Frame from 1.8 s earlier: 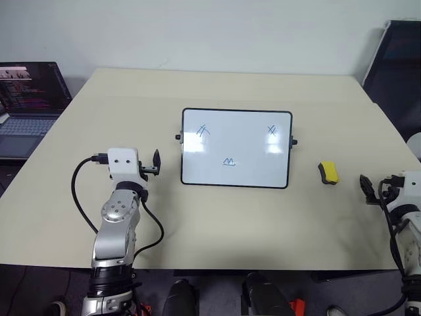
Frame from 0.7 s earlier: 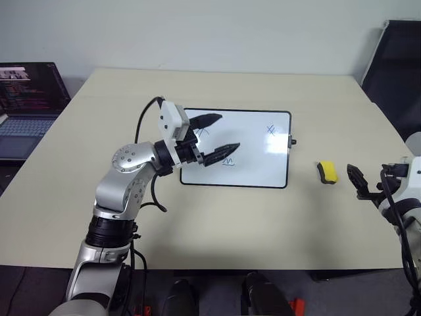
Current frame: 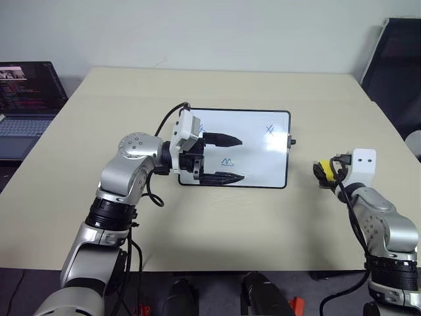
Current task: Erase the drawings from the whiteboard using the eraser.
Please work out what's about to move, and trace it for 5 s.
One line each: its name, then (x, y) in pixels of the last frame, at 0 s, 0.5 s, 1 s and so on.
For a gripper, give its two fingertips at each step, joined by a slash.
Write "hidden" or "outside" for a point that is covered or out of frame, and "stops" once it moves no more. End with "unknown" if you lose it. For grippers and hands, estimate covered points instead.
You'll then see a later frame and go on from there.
yellow and black eraser: (328, 172) (328, 172) (325, 172) (323, 171) (321, 163) (306, 155) (287, 148) (275, 135) (275, 133) (276, 158) (270, 183)
left gripper: (243, 142)/(245, 177) (240, 145)/(242, 179) (239, 147)/(242, 181) (237, 151)/(242, 184) (228, 140)/(239, 169) (224, 140)/(237, 167) (222, 142)/(235, 170) (221, 144)/(235, 172) (220, 146)/(233, 174) (206, 156)/(219, 182) (183, 170)/(199, 195)
right gripper: (314, 164)/(347, 163) (313, 164)/(344, 163) (313, 164)/(334, 163) (312, 163)/(329, 162) (309, 156)/(328, 157) (294, 151)/(312, 150) (276, 146)/(292, 142) (265, 133)/(281, 129) (264, 131)/(280, 127) (264, 156)/(280, 152) (255, 182)/(270, 178)

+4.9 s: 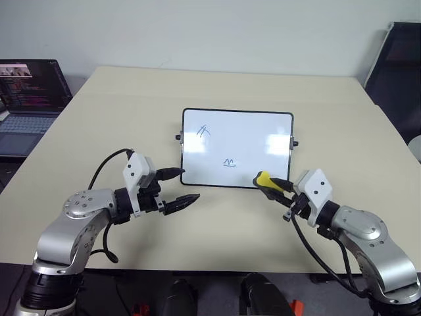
yellow and black eraser: (268, 183) (277, 185) (285, 187) (285, 187) (287, 186) (293, 183) (299, 180) (280, 173) (246, 166) (227, 157) (249, 165)
left gripper: (185, 171)/(201, 195) (175, 170)/(192, 193) (168, 169)/(185, 192) (194, 167)/(202, 196) (210, 168)/(213, 201) (204, 171)/(209, 203) (197, 174)/(204, 205) (181, 180)/(190, 209) (175, 176)/(186, 204) (178, 180)/(189, 209) (182, 181)/(192, 211)
right gripper: (255, 182)/(270, 178) (256, 182)/(269, 179) (258, 182)/(270, 180) (269, 182)/(288, 180) (279, 182)/(299, 180) (284, 179)/(303, 176) (290, 177)/(306, 173) (269, 171)/(285, 167) (235, 168)/(247, 159) (221, 163)/(225, 149) (240, 169)/(248, 157)

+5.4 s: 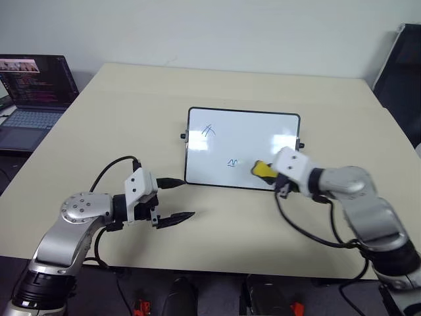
yellow and black eraser: (266, 171) (318, 190) (322, 193) (321, 193) (319, 193) (310, 192) (286, 185) (248, 164) (234, 169) (239, 173) (241, 173)
left gripper: (186, 182)/(195, 213) (220, 170)/(224, 206) (237, 166)/(240, 203) (234, 167)/(237, 202) (230, 169)/(234, 203) (220, 174)/(225, 207) (199, 178)/(207, 209) (188, 177)/(198, 206) (187, 182)/(196, 213) (188, 179)/(198, 209) (190, 177)/(199, 207)
right gripper: (256, 174)/(266, 164) (309, 183)/(325, 183) (315, 191)/(332, 187) (307, 185)/(331, 183) (305, 185)/(327, 183) (298, 185)/(315, 183) (273, 183)/(289, 177) (238, 167)/(250, 156) (227, 175)/(233, 162) (233, 180)/(236, 166) (235, 179)/(237, 166)

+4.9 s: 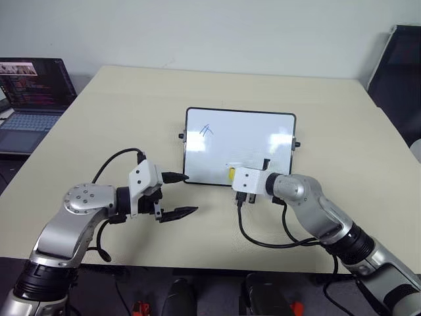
yellow and black eraser: (243, 174) (235, 167) (231, 169) (235, 160) (231, 147) (221, 139) (212, 134) (208, 134) (212, 125) (220, 142) (235, 167)
left gripper: (189, 178)/(199, 207) (191, 176)/(200, 207) (191, 176)/(200, 206) (170, 164)/(186, 190) (149, 148)/(170, 168) (148, 143)/(170, 163) (152, 143)/(173, 164) (155, 144)/(175, 165) (159, 147)/(178, 167) (158, 155)/(176, 176) (166, 176)/(177, 203)
right gripper: (237, 181)/(239, 167) (228, 172)/(230, 159) (224, 176)/(228, 163) (226, 164)/(234, 153) (218, 149)/(232, 141) (210, 142)/(222, 132) (204, 139)/(210, 127) (202, 141)/(205, 127) (207, 132)/(209, 118) (215, 149)/(216, 135) (230, 174)/(228, 161)

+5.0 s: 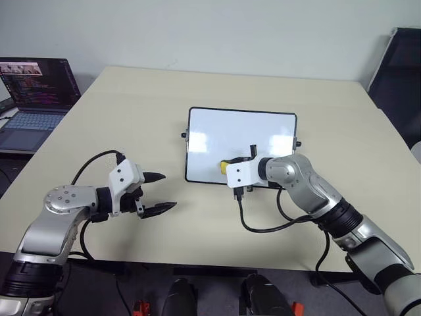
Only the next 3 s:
yellow and black eraser: (235, 167) (237, 171) (283, 153) (305, 169) (328, 184) stops
left gripper: (166, 176)/(177, 203) (170, 175)/(180, 201) (200, 156)/(209, 186) (236, 161)/(239, 194) (272, 166)/(270, 201) (224, 165)/(234, 190) (166, 165)/(189, 176)
right gripper: (230, 174)/(228, 161) (232, 178)/(232, 165) (271, 153)/(287, 147) (295, 164)/(311, 162) (318, 176)/(335, 178) (316, 182)/(341, 183) (315, 189)/(344, 190)

